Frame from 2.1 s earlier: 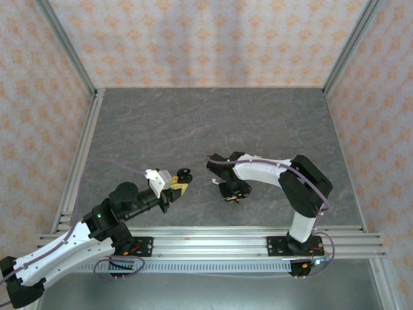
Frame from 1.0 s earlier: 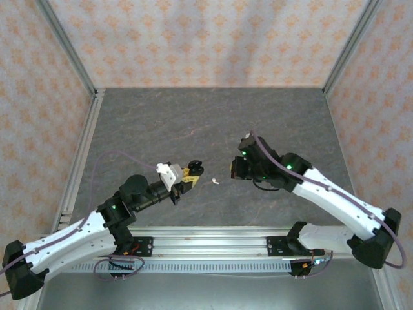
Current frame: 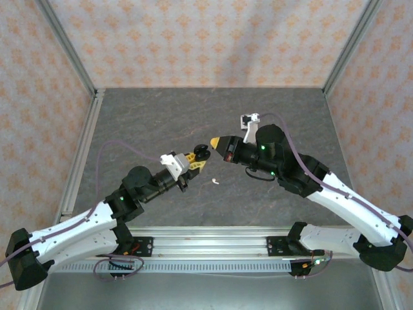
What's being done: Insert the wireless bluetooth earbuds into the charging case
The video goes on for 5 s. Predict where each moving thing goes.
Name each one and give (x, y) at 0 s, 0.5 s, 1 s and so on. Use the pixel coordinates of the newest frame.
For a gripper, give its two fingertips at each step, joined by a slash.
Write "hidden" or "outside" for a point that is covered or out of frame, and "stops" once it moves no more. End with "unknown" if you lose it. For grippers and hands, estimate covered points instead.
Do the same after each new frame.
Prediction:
black earbud: (210, 143) (205, 148) (205, 150) (205, 152) stops
robot's right gripper: (215, 142)/(215, 142) (210, 144)/(210, 144) (210, 147)/(210, 147) (210, 148)/(210, 148) (211, 149)/(211, 149) (211, 149)/(211, 149) (209, 149)/(209, 149) stops

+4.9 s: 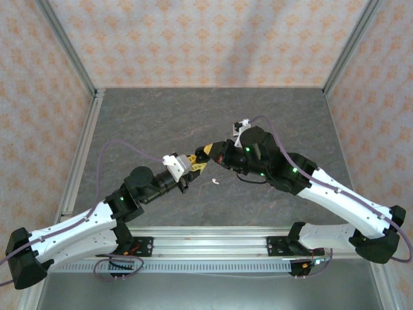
black round charging case: (202, 155) (203, 154) (204, 154) (209, 159) (213, 165) (218, 170) (208, 161) (198, 152) (193, 146) (197, 146) (200, 147)
robot's left gripper: (202, 159)/(203, 161) (203, 160)/(205, 162) (204, 158)/(205, 160) (206, 164)/(208, 166) (212, 173)/(213, 176) (216, 173)/(217, 176) (215, 170)/(216, 172) (197, 155)/(199, 157) (197, 147)/(198, 147) (212, 147)/(214, 147) (201, 145)/(208, 146)
robot's right gripper: (208, 150)/(209, 150) (209, 154)/(210, 155) (215, 153)/(223, 156) (231, 143)/(238, 146) (213, 155)/(218, 158) (212, 156)/(215, 158) (216, 158)/(221, 161) (243, 160)/(251, 162) (244, 171)/(255, 174) (246, 183)/(258, 186) (242, 186)/(254, 190)

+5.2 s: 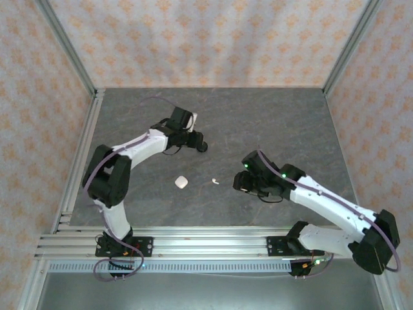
white charging case: (181, 182) (181, 182) (181, 182) hidden hidden hidden hidden (207, 172) (208, 172) stops
robot's left gripper: (192, 139)/(200, 140) (161, 155)/(171, 155) (143, 170)/(155, 167) (142, 170)/(154, 166) (142, 170)/(155, 166) (142, 171)/(154, 168) (152, 167)/(162, 164) (170, 165)/(179, 165) (187, 162)/(195, 163) (203, 168)/(211, 170) (208, 171)/(213, 173)
robot's right gripper: (237, 184)/(249, 187) (195, 178)/(209, 176) (176, 183)/(191, 175) (177, 188)/(190, 180) (180, 188)/(190, 180) (182, 187)/(188, 181) (191, 180)/(197, 174) (204, 178)/(211, 172) (212, 178)/(219, 172) stops

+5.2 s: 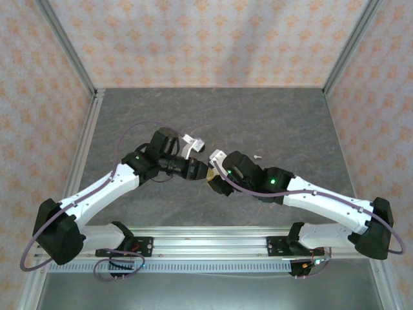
white charging case: (212, 170) (207, 164) (202, 158) (200, 155) (201, 156) (201, 156) (204, 156) (205, 156) (205, 158) (203, 161) (201, 159)
robot's left gripper: (210, 173)/(212, 173) (205, 169)/(207, 170) (194, 157)/(195, 157) (196, 153)/(196, 154) (197, 156)/(198, 156) (197, 155)/(198, 155) (195, 154)/(198, 158) (200, 158)/(203, 162) (205, 161)/(205, 161) (200, 166)/(200, 166) (197, 164)/(197, 164)
robot's right gripper: (211, 179)/(217, 172) (215, 172)/(227, 162) (216, 159)/(226, 155) (206, 152)/(211, 151) (201, 150)/(205, 150) (200, 151)/(202, 150) (204, 151)/(206, 150) (206, 151)/(207, 150) (207, 151)/(208, 150) (212, 150)/(216, 149) (213, 150)/(220, 150)

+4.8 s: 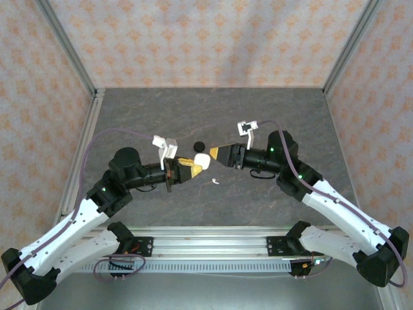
white charging case: (202, 161) (199, 156) (200, 156) (199, 154) (190, 160) hidden hidden hidden (199, 181) hidden (199, 181)
robot's left gripper: (199, 166)/(199, 166) (196, 160)/(197, 160) (199, 161)/(200, 161) (199, 159)/(199, 159) (188, 164)/(188, 164) (175, 182)/(175, 182) (190, 176)/(197, 181) (176, 162)/(191, 169) (152, 182)/(168, 183) (147, 183)/(163, 181) (148, 184)/(163, 181)
robot's right gripper: (211, 151)/(216, 150) (207, 151)/(217, 153) (198, 149)/(210, 153) (195, 149)/(203, 152) (213, 146)/(228, 153) (232, 159)/(248, 168) (242, 163)/(257, 173) (232, 165)/(247, 172) (191, 181)/(203, 171) (200, 194)/(205, 177) (196, 190)/(199, 178)

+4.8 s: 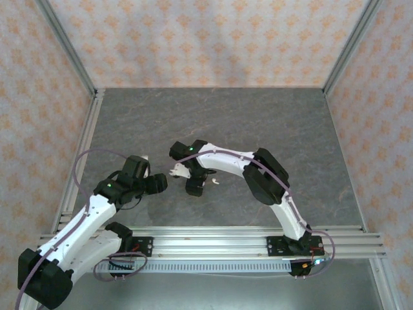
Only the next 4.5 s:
white charging case: (199, 181) (199, 181) (200, 169) (206, 156) (214, 149) (213, 152) (210, 154) (201, 159) (192, 164) (187, 175)
robot's left gripper: (148, 184)/(164, 181) (148, 184)/(163, 181) (156, 177)/(170, 176) (188, 166)/(199, 174) (207, 154)/(217, 163) (216, 151)/(220, 154) (213, 152)/(216, 155) (196, 158)/(198, 160) (191, 165)/(193, 168) (189, 177)/(190, 180)
robot's right gripper: (197, 192)/(201, 175) (196, 187)/(201, 178) (198, 174)/(206, 171) (203, 149)/(210, 152) (212, 145)/(218, 149) (213, 148)/(220, 151) (213, 148)/(225, 153) (203, 157)/(214, 159) (200, 154)/(212, 155) (219, 155)/(230, 158)

